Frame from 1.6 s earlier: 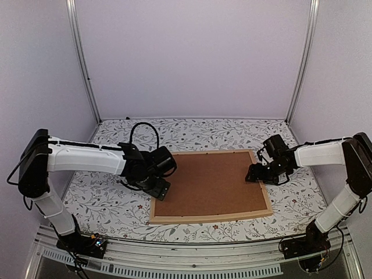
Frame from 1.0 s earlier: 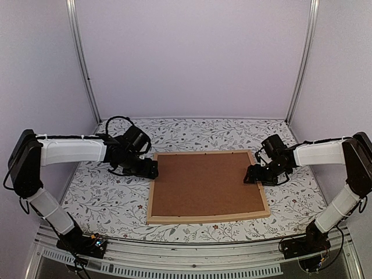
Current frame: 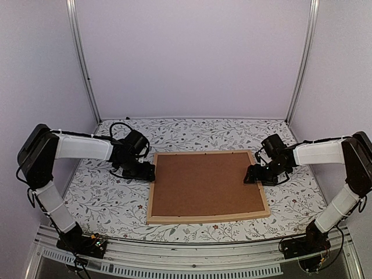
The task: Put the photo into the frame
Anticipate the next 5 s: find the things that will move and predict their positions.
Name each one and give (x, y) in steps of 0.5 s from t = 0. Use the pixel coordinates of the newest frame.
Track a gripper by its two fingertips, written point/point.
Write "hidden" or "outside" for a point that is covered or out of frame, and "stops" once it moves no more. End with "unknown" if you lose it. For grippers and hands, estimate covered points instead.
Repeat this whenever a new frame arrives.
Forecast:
brown backing board: (206, 184) (207, 183) (207, 182) (207, 182) (204, 182) (201, 183) (201, 183) (203, 182) (205, 180) (207, 176) (207, 172)
robot's left gripper: (138, 178)/(155, 179) (139, 176)/(157, 179) (140, 174)/(157, 180) (138, 171)/(156, 178) (146, 165)/(163, 164) (148, 179)/(164, 177) (150, 182)/(164, 179) (152, 180)/(164, 175) (155, 179)/(165, 171) (157, 167)/(165, 158) (159, 161)/(165, 152)

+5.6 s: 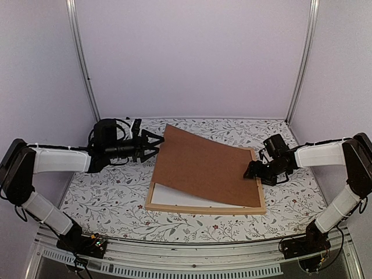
wooden picture frame: (205, 178) (205, 178) (205, 178) (201, 178) (197, 179) stops
brown backing board: (206, 167) (206, 167) (206, 167) (203, 166) (200, 165) (198, 167) (197, 167) (197, 166) (197, 165) (194, 157) (193, 150)
white photo sheet: (205, 178) (205, 178) (205, 178) (201, 178) (197, 179) stops
robot's left gripper: (160, 150)/(165, 140) (160, 149)/(169, 141) (160, 150)/(169, 139) (172, 159)/(177, 148) (169, 156)/(177, 146) (159, 159)/(168, 150) (157, 158)/(161, 154) (159, 155)/(159, 155) (159, 155)/(159, 155) (155, 147)/(155, 147) (151, 143)/(151, 143)
robot's right gripper: (243, 177)/(258, 182) (243, 176)/(258, 182) (243, 176)/(258, 182) (239, 178)/(253, 183) (237, 179)/(251, 184) (236, 181)/(250, 186) (236, 181)/(250, 186) (237, 180)/(251, 185) (239, 171)/(253, 177) (239, 169)/(252, 176) (241, 159)/(251, 168)

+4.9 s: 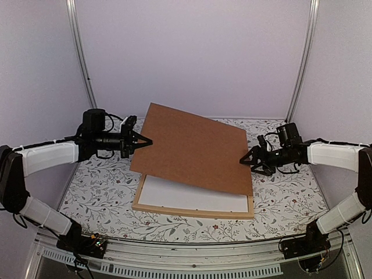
brown backing board: (193, 150) (195, 152) (196, 156) (199, 162) (203, 171) (203, 174) (202, 174) (200, 174) (196, 174) stops
robot's left gripper: (151, 143)/(151, 142) (151, 146)/(151, 145) (150, 154)/(150, 154) (149, 172)/(151, 164) (141, 178)/(147, 170) (136, 179)/(144, 173) (136, 182)/(144, 176) (136, 182)/(144, 176) (138, 183)/(147, 178) stops
robot's right gripper: (241, 161)/(251, 170) (242, 154)/(246, 161) (247, 156)/(248, 157) (248, 154)/(248, 154) (249, 162)/(249, 162) (247, 165)/(248, 165) (246, 165)/(246, 165) (244, 166)/(244, 166) (240, 168)/(240, 168) (238, 173)/(240, 175) (237, 174)/(240, 177)

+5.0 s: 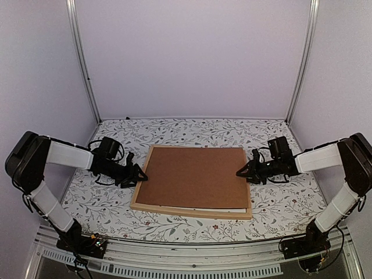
robot's left gripper: (138, 184)/(147, 179) (138, 183)/(148, 179) (138, 183)/(148, 179) (138, 183)/(148, 179) (137, 183)/(147, 179) (137, 183)/(147, 179) (135, 182)/(146, 179) (135, 181)/(146, 177) (135, 180)/(145, 177) (134, 180)/(145, 177) (134, 175)/(146, 171)
robot's right gripper: (237, 174)/(240, 177) (234, 170)/(237, 174) (233, 173)/(236, 177) (232, 171)/(235, 175) (230, 173)/(235, 178) (228, 172)/(236, 178) (230, 172)/(239, 177) (231, 173)/(240, 178) (232, 175)/(242, 179) (235, 175)/(245, 179) (238, 173)/(251, 177)

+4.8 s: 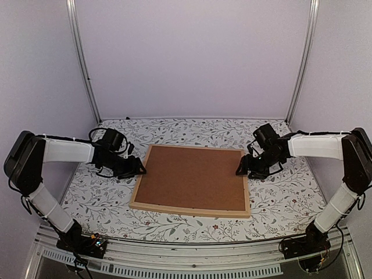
wooden picture frame: (192, 179) (192, 179) (193, 179) (196, 180) (203, 185) (204, 185) (204, 185) (204, 187) (203, 189) (203, 191) (203, 192)
brown backing board: (192, 178) (192, 178) (193, 178) (196, 179) (203, 184) (204, 185) (204, 185) (204, 186) (203, 188) (203, 191) (203, 192)
robot's left gripper: (134, 175)/(146, 172) (137, 176)/(148, 171) (138, 180)/(149, 175) (142, 185)/(151, 180) (145, 174)/(156, 172) (161, 149)/(174, 149) (168, 154)/(179, 154) (170, 155)/(179, 157) (167, 160)/(176, 163) (165, 164)/(173, 170) (165, 166)/(174, 174)
robot's right gripper: (236, 174)/(249, 177) (240, 171)/(253, 175) (237, 172)/(250, 176) (241, 169)/(253, 174) (249, 164)/(261, 170) (249, 168)/(261, 173) (248, 170)/(260, 175) (247, 172)/(258, 177) (243, 170)/(253, 175) (241, 166)/(249, 172) (240, 166)/(249, 171)

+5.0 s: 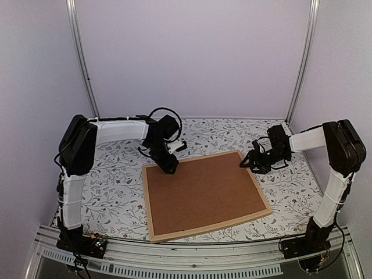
robot's left gripper: (165, 165)/(173, 174) (167, 167)/(177, 179) (166, 169)/(176, 180) (166, 172)/(178, 182) (164, 174)/(176, 181) (159, 174)/(172, 179) (159, 176)/(172, 180) (159, 179)/(172, 185) (160, 178)/(172, 186) (157, 178)/(171, 184) (154, 158)/(168, 160)

